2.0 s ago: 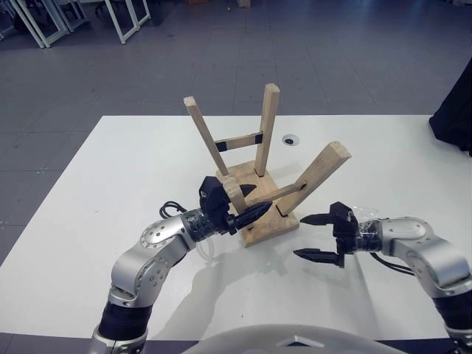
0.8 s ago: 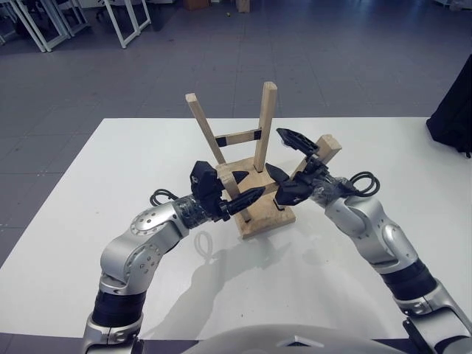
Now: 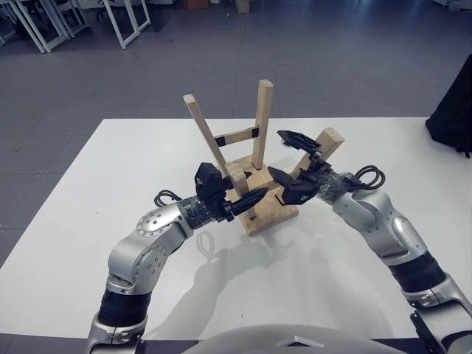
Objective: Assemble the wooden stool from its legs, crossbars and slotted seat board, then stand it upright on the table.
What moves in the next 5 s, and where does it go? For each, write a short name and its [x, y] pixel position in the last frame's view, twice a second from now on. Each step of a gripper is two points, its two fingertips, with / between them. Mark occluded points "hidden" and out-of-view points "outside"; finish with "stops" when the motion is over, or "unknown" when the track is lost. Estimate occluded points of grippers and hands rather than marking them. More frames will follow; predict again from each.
wooden stool: [254, 170] [256, 167] [253, 167] [250, 167] [254, 167] [260, 166] [267, 170] [273, 178] [278, 183] stops
left gripper: [252, 173]/[268, 189] [251, 167]/[268, 185] [252, 162]/[270, 180] [253, 156]/[271, 176] [251, 155]/[268, 175] [248, 155]/[265, 174] [242, 154]/[259, 172] [235, 152]/[252, 169] [226, 143]/[244, 158] [210, 132]/[229, 146] [192, 145]/[211, 162]
right gripper: [277, 131]/[268, 167] [353, 74]/[302, 109] [339, 97]/[295, 129] [326, 119]/[288, 148] [315, 134]/[292, 169] [305, 146]/[298, 191] [297, 166]/[298, 215] [290, 191]/[294, 241] [280, 205]/[286, 256] [275, 193]/[276, 243] [284, 182]/[281, 225]

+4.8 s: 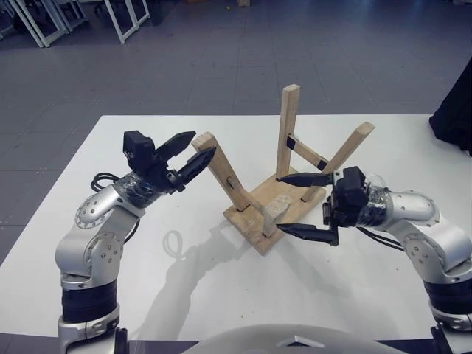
wooden stool: [278, 182] [277, 180] [276, 178] [275, 177] [276, 176] [271, 176] [269, 180] [268, 212] [270, 229] [272, 226] [273, 225]
left gripper: [196, 132]/[216, 148] [186, 164]/[203, 183] [176, 197]/[190, 218] [217, 208]/[225, 234] [233, 193]/[240, 218] [240, 202]/[247, 222] [237, 202]/[243, 216] [230, 223]/[235, 232] [213, 224]/[216, 230] [202, 218]/[205, 226] [209, 232]/[213, 248]
right gripper: [278, 179]/[276, 226] [293, 187]/[289, 223] [308, 195]/[302, 221] [307, 195]/[299, 219] [303, 192]/[297, 212] [303, 197]/[296, 210] [303, 202]/[297, 216] [308, 233]/[305, 245] [312, 239]/[310, 246] [314, 229]/[312, 235] [318, 239]/[317, 251]

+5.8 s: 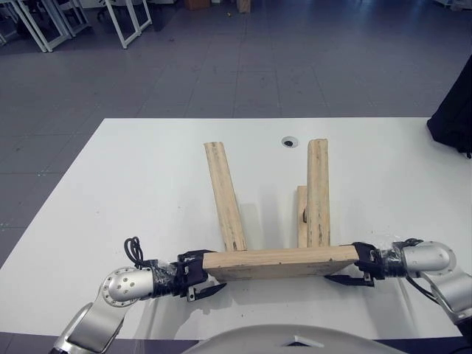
wooden stool: [274, 225] [278, 223] [280, 222] [272, 217] [258, 207] [243, 197] [213, 165] [194, 143] [230, 154] [278, 153] [309, 147]
left gripper: [221, 254]/[227, 283] [225, 263]/[229, 281] [227, 267]/[229, 279] [224, 244]/[226, 255] [219, 205]/[223, 218] [214, 166]/[219, 180] [152, 138]/[151, 137] [111, 118]/[104, 105] [166, 127]/[162, 114] [222, 146]/[227, 137] [223, 167]/[240, 167]
right gripper: [323, 254]/[324, 277] [321, 260]/[322, 276] [321, 263]/[322, 276] [319, 253]/[319, 264] [314, 238]/[313, 244] [309, 222]/[308, 224] [302, 220]/[300, 221] [295, 219]/[293, 220] [290, 228]/[289, 231] [288, 228]/[286, 235] [298, 206]/[292, 213]

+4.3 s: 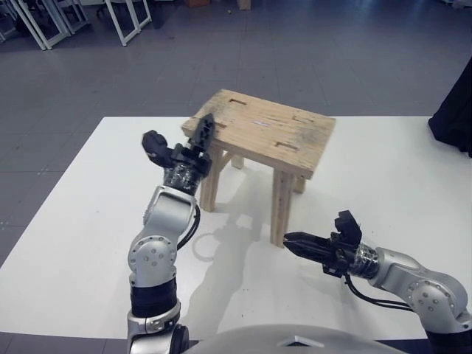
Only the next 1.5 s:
wooden stool: [258, 156] [307, 149] [312, 144] [315, 141]
left gripper: [213, 128]/[212, 114] [235, 173]/[251, 173] [203, 157]/[224, 158] [184, 148]/[209, 150]
right gripper: [285, 235]/[283, 243] [294, 216]/[289, 223] [306, 192]/[297, 198] [313, 177]/[302, 184]

